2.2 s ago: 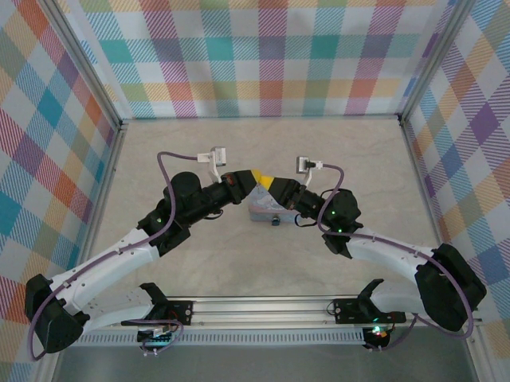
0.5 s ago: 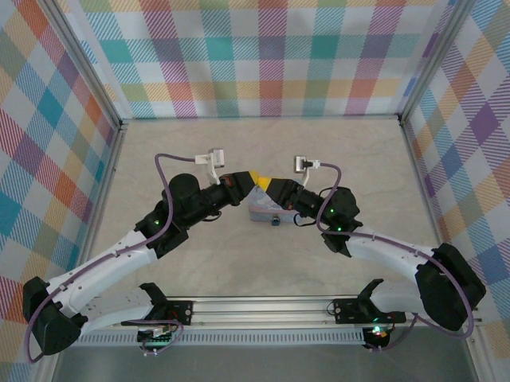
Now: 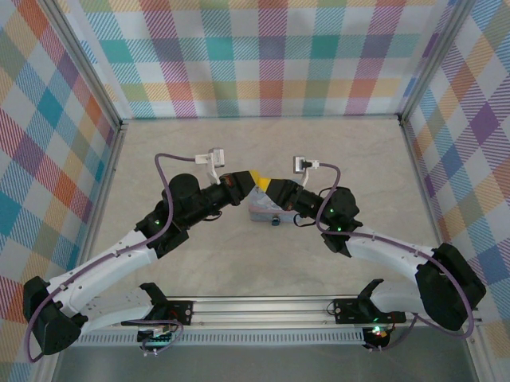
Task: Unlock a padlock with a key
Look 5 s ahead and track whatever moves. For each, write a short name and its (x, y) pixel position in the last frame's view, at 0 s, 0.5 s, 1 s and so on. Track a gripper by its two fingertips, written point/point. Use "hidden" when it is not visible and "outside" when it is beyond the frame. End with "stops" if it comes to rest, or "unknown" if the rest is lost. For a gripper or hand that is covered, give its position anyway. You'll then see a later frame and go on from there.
light blue cartoon tin box: (276, 200) (276, 200) (276, 200) (276, 200) (275, 200) (265, 200) (265, 200) (265, 200) (268, 199) (274, 199) (275, 199)
small blue padlock: (276, 221) (276, 221) (276, 221) (276, 221) (275, 221) (266, 221) (262, 221) (261, 220) (267, 220) (274, 219) (273, 219)
small silver key: (257, 182) (263, 185) (289, 182) hidden hidden hidden hidden hidden hidden hidden hidden
robot's left gripper: (255, 170)/(255, 170) (244, 173)/(252, 172) (227, 199)/(245, 197) (227, 202)/(250, 197) (233, 200)/(255, 193) (229, 221)/(250, 218) (238, 227)/(259, 226) (253, 220)/(274, 223) (260, 217)/(279, 226) (277, 222)/(289, 231) (270, 220)/(285, 228)
robot's right gripper: (260, 178)/(260, 178) (263, 182)/(263, 182) (300, 183)/(300, 183) (319, 194)/(320, 194) (312, 200)/(313, 200) (298, 203)/(299, 204) (304, 184)/(305, 184) (283, 159)/(283, 159) (277, 169)/(278, 169) stops

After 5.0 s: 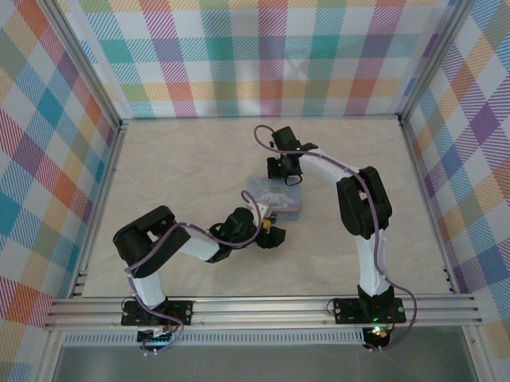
light blue cartoon tin box: (275, 199) (274, 199) (279, 197) (280, 198) (279, 198) (281, 197) (288, 200) (291, 203) (295, 203) stops
small blue padlock: (273, 219) (269, 220) (278, 219) (279, 218) (276, 218) (274, 218) (275, 219) (285, 223) (291, 223) stops
robot's left gripper: (270, 220)/(285, 228) (263, 216)/(281, 224) (274, 219)/(290, 227) (277, 218)/(292, 225) (268, 214)/(286, 222) (268, 213)/(289, 223) (273, 215)/(290, 223) (282, 222)/(294, 230) (288, 222)/(300, 229) (291, 222)/(303, 229) (289, 219)/(304, 227)
robot's right gripper: (275, 170)/(276, 170) (276, 170)/(277, 170) (276, 169)/(276, 169) (275, 169)/(276, 169) (292, 162)/(292, 162) (309, 173)/(310, 173) (302, 174)/(302, 174) stops

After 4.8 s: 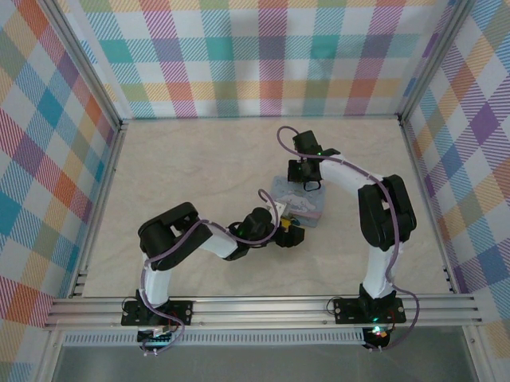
light blue cartoon tin box: (297, 201) (297, 201) (295, 199) (292, 197) (287, 197) (282, 198) (276, 197) stops
small blue padlock: (295, 222) (290, 220) (292, 218) (293, 216) (290, 216) (284, 217) (275, 216) (270, 216) (267, 215) (269, 214) (275, 214)
robot's left gripper: (290, 220)/(304, 227) (285, 217)/(301, 225) (288, 218)/(303, 227) (291, 217)/(305, 224) (289, 215)/(303, 220) (283, 218)/(294, 222) (274, 219)/(287, 223) (267, 218)/(279, 221) (258, 216)/(274, 219) (265, 211)/(281, 216) (272, 213)/(285, 218)
robot's right gripper: (298, 173)/(298, 173) (321, 169)/(322, 169) (329, 179)/(330, 180) (325, 176)/(325, 176) (321, 175)/(322, 175) (315, 177)/(315, 177) (311, 179)/(312, 179) (310, 179)/(310, 179) (309, 179)/(309, 180) (308, 176)/(308, 176) (307, 176)/(307, 176)

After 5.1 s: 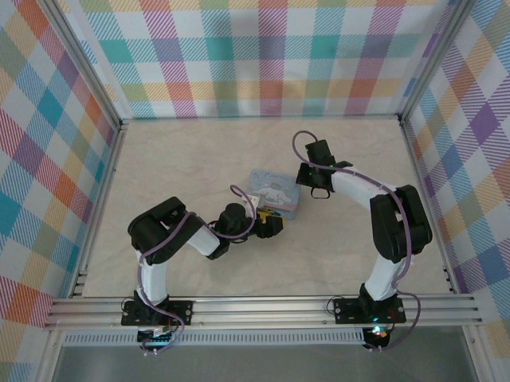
light blue cartoon tin box: (273, 194) (273, 195) (272, 197) (273, 195) (271, 196) (269, 197) (268, 198) (270, 196) (273, 191) (276, 187) (278, 185)
small blue padlock: (276, 214) (277, 216) (273, 218) (277, 216) (273, 218) (269, 220) (265, 221) (269, 216) (275, 208) (280, 204) (282, 201)
small silver key: hidden hidden hidden hidden hidden hidden hidden hidden (300, 199) (298, 207) (295, 211)
robot's left gripper: (273, 213)/(285, 218) (275, 214)/(287, 218) (274, 217)/(282, 219) (278, 215)/(287, 218) (273, 218)/(279, 220) (270, 219)/(272, 219) (268, 221)/(270, 221) (269, 219)/(270, 219) (276, 208)/(278, 207) (280, 204)/(281, 203) (282, 200)/(284, 199)
robot's right gripper: (307, 176)/(307, 176) (307, 175)/(307, 176) (305, 176)/(305, 176) (305, 174)/(305, 174) (301, 176)/(301, 176) (300, 176)/(301, 176) (302, 177)/(302, 177) (316, 183)/(317, 183) (306, 193)/(307, 193) (302, 206)/(302, 206) (300, 212)/(300, 212)

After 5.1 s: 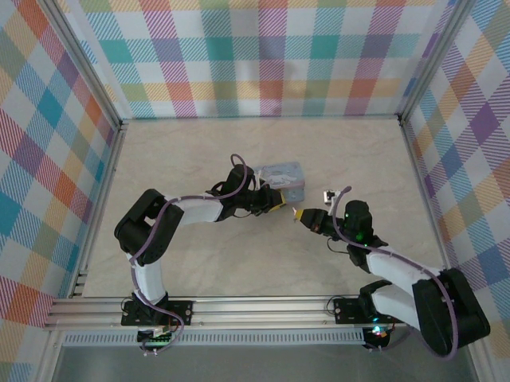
light blue cartoon tin box: (278, 185) (279, 184) (280, 184) (280, 184) (280, 184) (280, 183) (279, 182) (278, 180) (277, 178) (275, 175) (274, 173)
small blue padlock: (282, 201) (283, 199) (284, 200) (284, 200) (283, 200) (283, 199) (283, 198) (281, 196) (280, 194) (279, 191) (278, 188)
small silver key: (295, 211) (291, 210) (284, 211) (284, 210) (285, 209) (285, 208) (285, 205) (283, 202) (282, 199) (281, 195) (280, 191)
robot's left gripper: (283, 200)/(284, 199) (284, 198)/(285, 197) (285, 198)/(286, 198) (285, 198)/(286, 197) (284, 199)/(285, 198) (284, 198)/(286, 197) (285, 196)/(286, 195) (284, 195)/(285, 194) (283, 193)/(284, 192) (282, 189)/(283, 188) (281, 187)/(282, 186)
robot's right gripper: (299, 211)/(299, 211) (295, 210)/(295, 210) (288, 212)/(288, 212) (289, 210)/(289, 210) (290, 209)/(290, 209) (289, 208)/(290, 208) (290, 204)/(290, 204) (289, 202)/(289, 203) (288, 197)/(288, 198) (285, 193)/(285, 193) (284, 190)/(284, 190)

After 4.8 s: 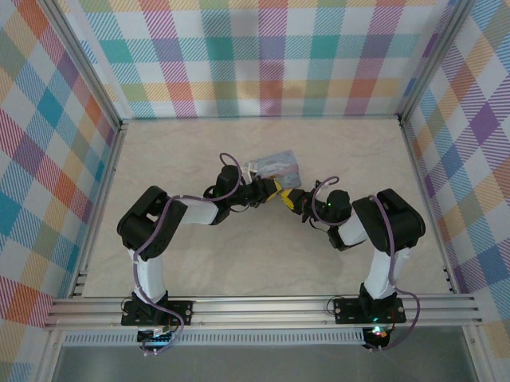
light blue cartoon tin box: (274, 174) (274, 172) (277, 179) (280, 186) (280, 186) (280, 187) (281, 187) (281, 188) (280, 187) (280, 192) (278, 193)
small blue padlock: (278, 189) (277, 187) (280, 198) (283, 207) (284, 207) (284, 208) hidden hidden hidden hidden hidden
small silver key: (280, 193) (280, 189) (283, 202) (285, 212) (285, 213) hidden hidden hidden hidden hidden hidden
robot's left gripper: (282, 187)/(282, 187) (281, 185)/(282, 184) (281, 188)/(282, 187) (285, 205)/(286, 204) (285, 205)/(286, 204) (285, 206)/(286, 205) (286, 206)/(287, 205) (286, 205)/(287, 204) (285, 205)/(286, 205) (278, 213)/(283, 210) (263, 214)/(271, 211)
robot's right gripper: (284, 191)/(284, 191) (284, 188)/(284, 188) (284, 190)/(283, 193) (292, 212)/(293, 217) (303, 206)/(309, 209) (291, 217)/(300, 215) (284, 213)/(294, 209) (283, 213)/(291, 209) (287, 212)/(287, 212) (282, 219)/(283, 219) (280, 225)/(280, 225)

